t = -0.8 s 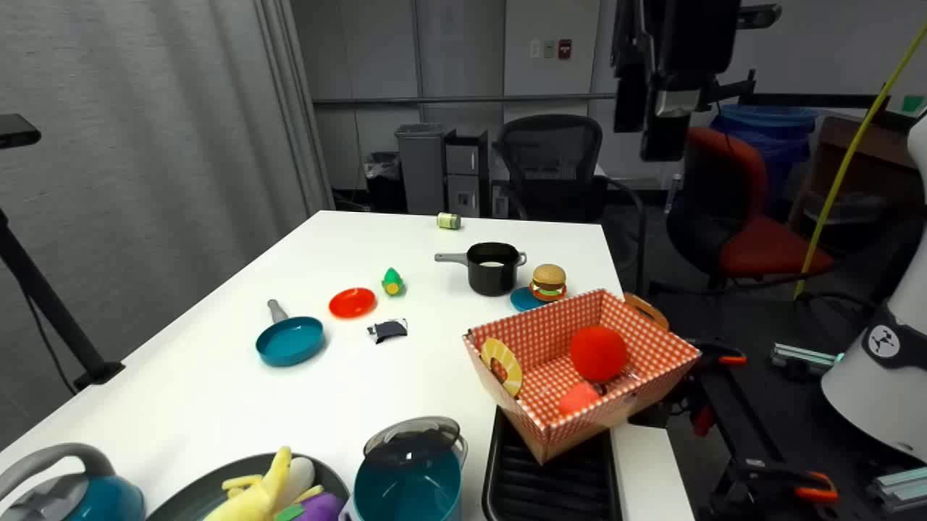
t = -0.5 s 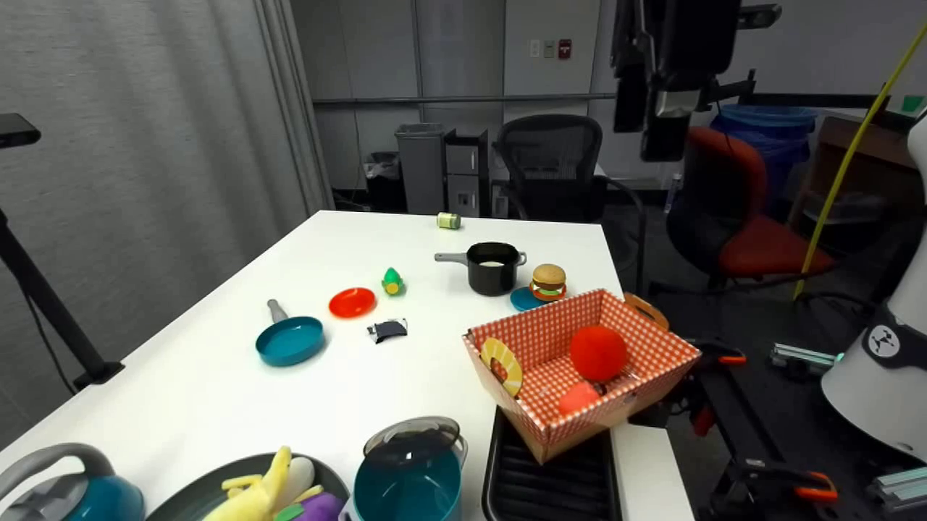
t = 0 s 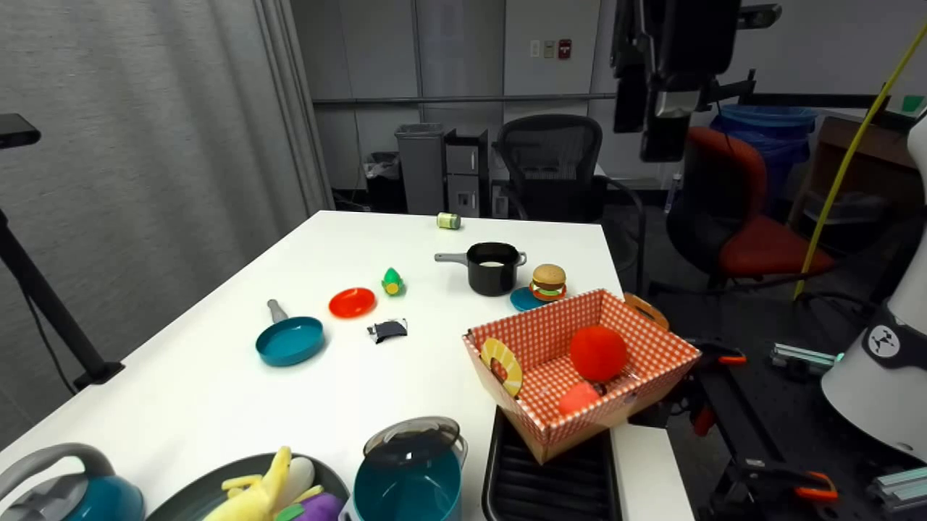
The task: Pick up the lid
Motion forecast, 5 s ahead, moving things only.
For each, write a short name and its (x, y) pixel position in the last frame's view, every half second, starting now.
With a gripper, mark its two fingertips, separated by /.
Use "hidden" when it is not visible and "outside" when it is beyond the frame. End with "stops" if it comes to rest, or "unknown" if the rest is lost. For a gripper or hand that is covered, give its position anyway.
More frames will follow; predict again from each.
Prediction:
gripper: (629, 133)/(659, 159) (629, 133)/(659, 159) (630, 137)/(660, 165) (641, 174)/(671, 213) (616, 212)/(637, 261) (576, 278)/(587, 337) (514, 312)/(516, 376) (474, 350)/(477, 419) (458, 391)/(469, 466) (445, 396)/(457, 466) (437, 423)/(454, 497)

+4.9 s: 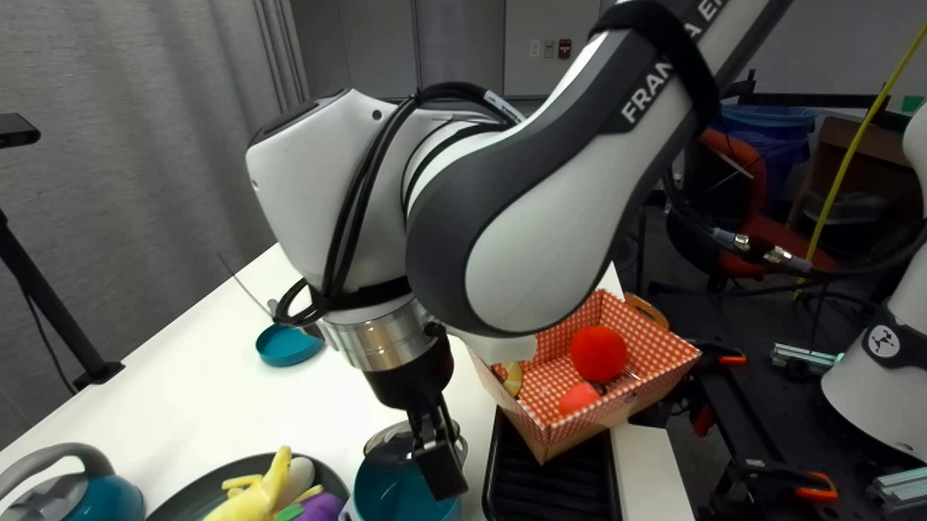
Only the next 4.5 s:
round glass pot lid: (411, 441) (402, 438) (394, 435) (393, 432) (398, 427) (414, 423) stops
gripper: (441, 414)/(457, 487) (423, 430)/(443, 504) (414, 416)/(430, 479) (418, 417)/(433, 472) (422, 425)/(434, 469) (423, 434)/(426, 443) (416, 425)/(422, 447) (396, 390)/(407, 446) (409, 341)/(408, 402) (468, 303)/(450, 357)

